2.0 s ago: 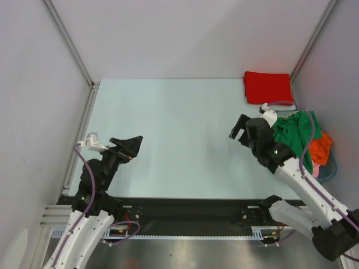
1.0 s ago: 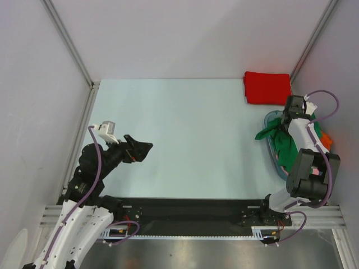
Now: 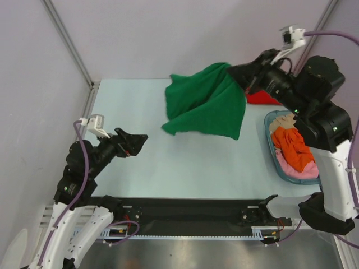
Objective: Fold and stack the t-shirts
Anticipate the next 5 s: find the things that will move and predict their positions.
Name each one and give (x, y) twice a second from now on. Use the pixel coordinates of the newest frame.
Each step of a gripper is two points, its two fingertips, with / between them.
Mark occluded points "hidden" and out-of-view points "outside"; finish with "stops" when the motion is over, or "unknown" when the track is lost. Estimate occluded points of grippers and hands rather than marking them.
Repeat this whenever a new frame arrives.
green t-shirt: (208, 103) (161, 182) (160, 183) (160, 183) (160, 182) (161, 181) (165, 168) (177, 109) (187, 142) (191, 147) (191, 147)
robot's left gripper: (131, 135)/(146, 134) (117, 133)/(134, 131) (143, 163)/(158, 157) (150, 162)/(161, 158) (152, 155)/(152, 155) (151, 156)/(163, 153) (156, 155)/(156, 155) (138, 83)/(138, 83) (117, 131)/(136, 128) (134, 140)/(146, 137) (135, 147)/(143, 142)
robot's right gripper: (228, 67)/(228, 67) (208, 155)/(221, 156) (198, 173)/(209, 171) (191, 183)/(200, 180) (193, 176)/(193, 176) (193, 170)/(193, 170) (201, 162)/(201, 162) (216, 90)/(216, 90) (213, 170)/(224, 167) (216, 127)/(229, 129) (212, 129)/(223, 131)

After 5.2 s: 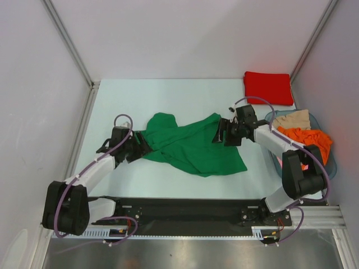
robot's left gripper: (140, 156)/(151, 150) (144, 151)/(156, 145) (141, 150)/(151, 144) (142, 148)/(145, 146) (145, 109)/(145, 109) (144, 102)/(157, 99) (126, 147)/(130, 145) (129, 153)/(135, 151) (130, 150)/(135, 147) (131, 148)/(135, 147) (131, 149)/(131, 149)
robot's right gripper: (213, 142)/(224, 144) (200, 154)/(209, 153) (199, 127)/(210, 131) (197, 125)/(202, 127) (200, 113)/(200, 113) (216, 104)/(224, 108) (215, 138)/(225, 140) (222, 135)/(232, 138) (222, 134)/(232, 137) (228, 141)/(239, 146) (238, 151)/(249, 159)

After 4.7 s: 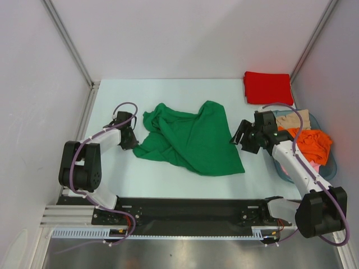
green t-shirt: (192, 140) (192, 140) (189, 140) (188, 142) (188, 142) (187, 137) (159, 107) (146, 106) (150, 115) (179, 132) (191, 137)
robot's left gripper: (133, 147)/(133, 147) (130, 141)/(130, 141) (119, 140)/(119, 140) (121, 147)/(121, 147) (121, 147)/(121, 147) (116, 133)/(116, 133) (80, 62)/(80, 62) (20, 6)/(20, 6) outside (130, 40)/(130, 40) (155, 85)/(155, 85)
robot's right gripper: (231, 142)/(242, 148) (242, 160)/(252, 168) (238, 168)/(246, 176) (239, 169)/(244, 174) (238, 170)/(241, 173) (238, 157)/(238, 157) (254, 69)/(254, 69) (266, 32)/(266, 32) (308, 48)/(308, 48) (247, 62)/(247, 62) (239, 91)/(239, 91)

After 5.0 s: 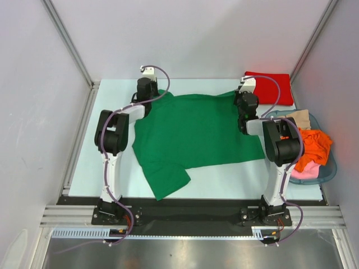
green t-shirt: (191, 137) (192, 135) (192, 136) (192, 138) (192, 140) (193, 142) stops
robot's left gripper: (155, 84)/(155, 84) (155, 83)/(155, 83) (151, 82)/(151, 82) (147, 94)/(147, 94) (143, 110)/(143, 110) (140, 125)/(140, 125) (142, 136)/(142, 136) (142, 136)/(142, 136) (143, 143)/(143, 143) (149, 147)/(149, 147) (143, 131)/(143, 131)
robot's right gripper: (239, 90)/(239, 90) (243, 81)/(243, 81) (239, 85)/(239, 85) (244, 96)/(244, 96) (246, 101)/(246, 101) (245, 106)/(245, 106) (247, 108)/(247, 108) (251, 106)/(251, 106) (250, 108)/(250, 108) stops

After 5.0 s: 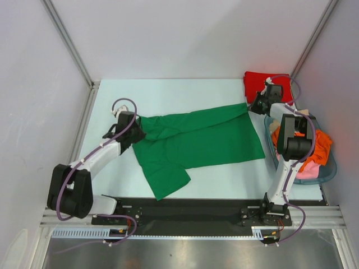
green t-shirt: (194, 144) (193, 139) (192, 134) (192, 133) (192, 137) (192, 140) stops
robot's left gripper: (144, 133)/(144, 133) (142, 79)/(142, 79) (143, 73)/(143, 73) (143, 73)/(143, 73) (143, 94)/(143, 94) (142, 115)/(142, 115) (140, 119)/(140, 119) (138, 121)/(138, 121) (138, 128)/(138, 128) (145, 133)/(145, 133) (143, 130)/(143, 130)
robot's right gripper: (249, 109)/(249, 109) (245, 88)/(245, 88) (243, 85)/(243, 85) (242, 84)/(242, 84) (244, 99)/(244, 99) (246, 103)/(246, 103) (247, 114)/(247, 114) stops

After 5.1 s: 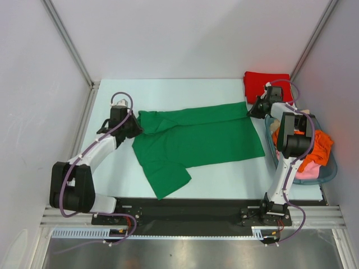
robot's left gripper: (143, 130)/(143, 130) (137, 137)/(147, 132) (136, 115)/(142, 109) (140, 116)/(144, 110) (139, 118)/(142, 113) (139, 114)/(139, 114) (136, 116)/(137, 114) (118, 111)/(125, 104) (140, 146)/(146, 141) (144, 144)/(148, 141) (147, 142)/(147, 142)
robot's right gripper: (248, 115)/(248, 115) (247, 114)/(251, 116) (239, 105)/(244, 106) (238, 103)/(244, 105) (236, 99)/(240, 101) (241, 102)/(242, 103) (242, 101)/(243, 102) (237, 90)/(243, 92) (188, 94)/(195, 95) (168, 117)/(174, 117) (161, 125)/(169, 124)

